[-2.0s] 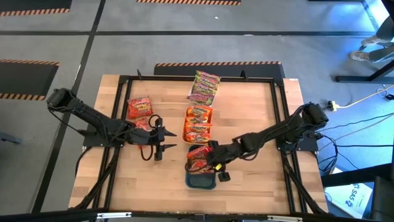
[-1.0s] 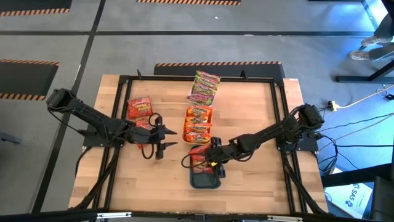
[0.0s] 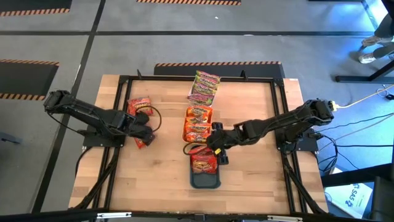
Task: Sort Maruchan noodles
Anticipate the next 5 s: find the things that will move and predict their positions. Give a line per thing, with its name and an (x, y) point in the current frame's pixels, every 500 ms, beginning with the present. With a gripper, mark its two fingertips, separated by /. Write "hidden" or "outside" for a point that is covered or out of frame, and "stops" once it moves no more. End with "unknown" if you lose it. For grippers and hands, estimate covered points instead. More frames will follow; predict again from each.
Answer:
red noodle packet: (141, 132) (141, 132) (141, 132) (141, 132) (142, 134) (148, 144) (154, 150) stops
robot's left gripper: (144, 128)/(150, 134) (139, 129)/(147, 133) (149, 136)/(153, 143) (135, 125)/(143, 129) (138, 126)/(146, 130) (152, 137)/(155, 145) (155, 147)/(155, 156) (144, 140)/(147, 148) stops
robot's right gripper: (208, 153)/(207, 143) (209, 150)/(207, 141) (210, 155)/(208, 145) (207, 154)/(205, 145) (208, 155)/(206, 145) (208, 155)/(206, 145) (201, 155)/(199, 145) (181, 157)/(180, 148) (160, 160)/(160, 151) (160, 156)/(160, 147) (162, 155)/(162, 147)

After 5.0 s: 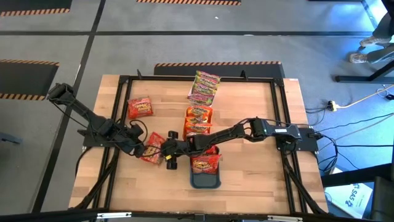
red noodle packet: (153, 148) (154, 149) (154, 150) (154, 153) (155, 154) (157, 151) (166, 148) (178, 147) (190, 145) (192, 141) (192, 141)
robot's left gripper: (143, 143)/(147, 149) (146, 144)/(151, 149) (150, 147)/(154, 152) (151, 150)/(153, 154) (152, 151)/(152, 152) (154, 151)/(154, 151) (158, 143)/(158, 144) (172, 147)/(172, 147) (180, 143)/(180, 143) (182, 137)/(182, 137) (183, 137)/(183, 140)
robot's right gripper: (162, 155)/(162, 147) (162, 155)/(162, 147) (162, 156)/(162, 147) (162, 160)/(162, 151) (161, 160)/(160, 152) (168, 158)/(167, 149) (188, 156)/(187, 147) (200, 156)/(201, 146) (191, 145)/(194, 131) (185, 149)/(188, 137) (185, 144)/(187, 139)

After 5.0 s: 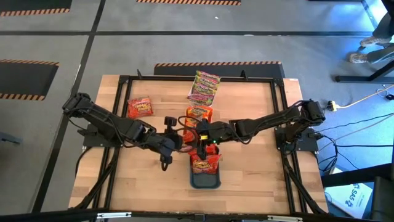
red noodle packet: (192, 141) (195, 154) (205, 171) (205, 172) stops
red noodle packet: (140, 107) (140, 107) (140, 107) (140, 107) (140, 107) (140, 107) (140, 107) (141, 107) (140, 108) (141, 108) (141, 123)
robot's left gripper: (183, 137)/(183, 140) (174, 139)/(173, 145) (175, 160)/(175, 166) (178, 162)/(178, 168) (180, 160)/(180, 166) (181, 154)/(181, 159) (140, 107)/(144, 110) (139, 105)/(143, 107) (151, 123)/(153, 127) (139, 102)/(143, 104) (146, 112)/(149, 115)
robot's right gripper: (185, 144)/(187, 139) (196, 153)/(196, 148) (207, 173)/(207, 168) (204, 176)/(203, 171) (203, 175)/(203, 166) (209, 175)/(208, 162) (216, 155)/(217, 145) (217, 153)/(218, 146) (216, 153)/(217, 146) stops

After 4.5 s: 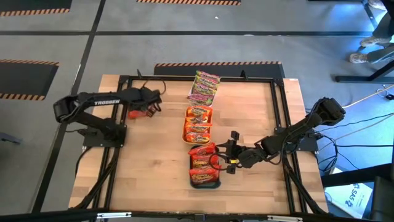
red noodle packet: (141, 108) (141, 123) (141, 141) (148, 146) (160, 151) (163, 152) (161, 152) (162, 152) (162, 152) (162, 152) (167, 150)
robot's left gripper: (139, 102)/(143, 104) (146, 112)/(149, 115) (150, 142)/(151, 147) (138, 140)/(142, 143) (152, 144)/(154, 148) (157, 143)/(159, 148) (154, 148)/(157, 151) (148, 148)/(154, 153) (147, 152)/(155, 157) (153, 151)/(160, 153) (159, 147)/(165, 150)
robot's right gripper: (215, 154)/(216, 147) (216, 156)/(216, 149) (213, 157)/(213, 150) (192, 154)/(192, 147) (175, 147)/(175, 140) (170, 150)/(170, 143) (171, 155)/(171, 141) (172, 155)/(171, 141) (172, 155)/(171, 141) (171, 157)/(170, 143) (172, 158)/(171, 145)

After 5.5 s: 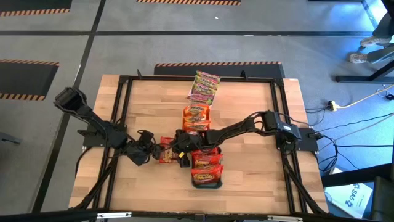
red noodle packet: (171, 150) (171, 151) (169, 158) (171, 156) (173, 155) (178, 154) (195, 170) (208, 178) (207, 178) (205, 179) (204, 180)
robot's left gripper: (163, 146)/(165, 147) (164, 148)/(164, 148) (165, 153)/(165, 153) (169, 152)/(169, 152) (170, 152)/(170, 152) (166, 152)/(166, 154) (163, 149)/(163, 152) (172, 162)/(172, 164) stops
robot's right gripper: (172, 158)/(170, 145) (173, 159)/(172, 145) (177, 158)/(175, 143) (174, 161)/(174, 147) (174, 158)/(173, 153) (179, 158)/(179, 154) (202, 171)/(202, 166) (213, 187)/(213, 182) (209, 180)/(209, 176) (207, 183)/(206, 178) (207, 183)/(207, 179)

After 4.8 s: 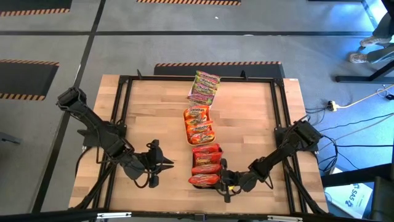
robot's left gripper: (174, 164)/(174, 166) (174, 162)/(175, 165) (174, 162)/(175, 165) (174, 162)/(175, 165) (175, 161)/(175, 164) (179, 155)/(179, 156) (182, 135)/(182, 135) (172, 117)/(172, 117) (164, 110)/(164, 110) (159, 114)/(159, 114) (157, 116)/(157, 116)
robot's right gripper: (207, 184)/(206, 179) (207, 185)/(207, 177) (211, 188)/(209, 176) (203, 184)/(202, 183) (202, 182)/(202, 182) (213, 167)/(213, 167) (223, 149)/(223, 149) (232, 140)/(232, 140) (239, 129)/(239, 129) (240, 137)/(240, 137) (245, 126)/(245, 126)

